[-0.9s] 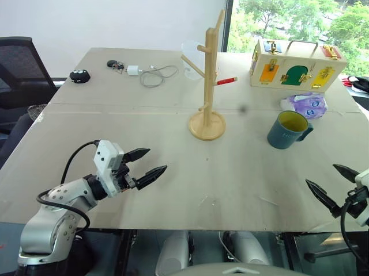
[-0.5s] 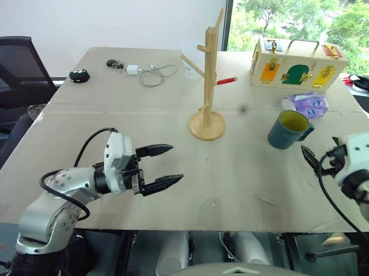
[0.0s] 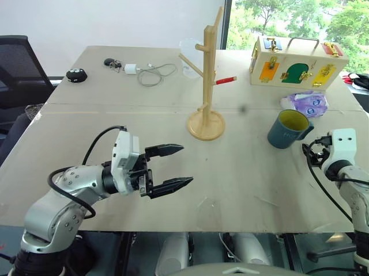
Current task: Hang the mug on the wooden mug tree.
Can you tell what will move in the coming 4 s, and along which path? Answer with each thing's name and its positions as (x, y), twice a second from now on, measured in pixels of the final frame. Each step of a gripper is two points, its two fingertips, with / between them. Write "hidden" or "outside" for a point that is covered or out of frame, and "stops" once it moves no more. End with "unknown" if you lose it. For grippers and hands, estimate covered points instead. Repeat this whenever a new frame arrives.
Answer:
teal mug with yellow-green interior: (289, 130) (287, 129) (286, 127) (255, 113) (232, 103) (222, 98) (218, 97) (222, 105) (222, 109)
left gripper: (184, 147)/(194, 178) (184, 147)/(194, 179) (183, 146)/(194, 178) (164, 137)/(177, 166) (152, 132)/(167, 161) (150, 127)/(166, 155) (144, 132)/(161, 158) (146, 143)/(163, 165) (144, 151)/(161, 170)
right gripper: (302, 144)/(325, 136) (297, 138)/(314, 131) (299, 132)/(306, 127) (269, 107)/(273, 103) (245, 92)/(247, 87) (231, 84)/(233, 79) (233, 91)/(236, 83) (255, 117)/(262, 103) (273, 148)/(283, 132)

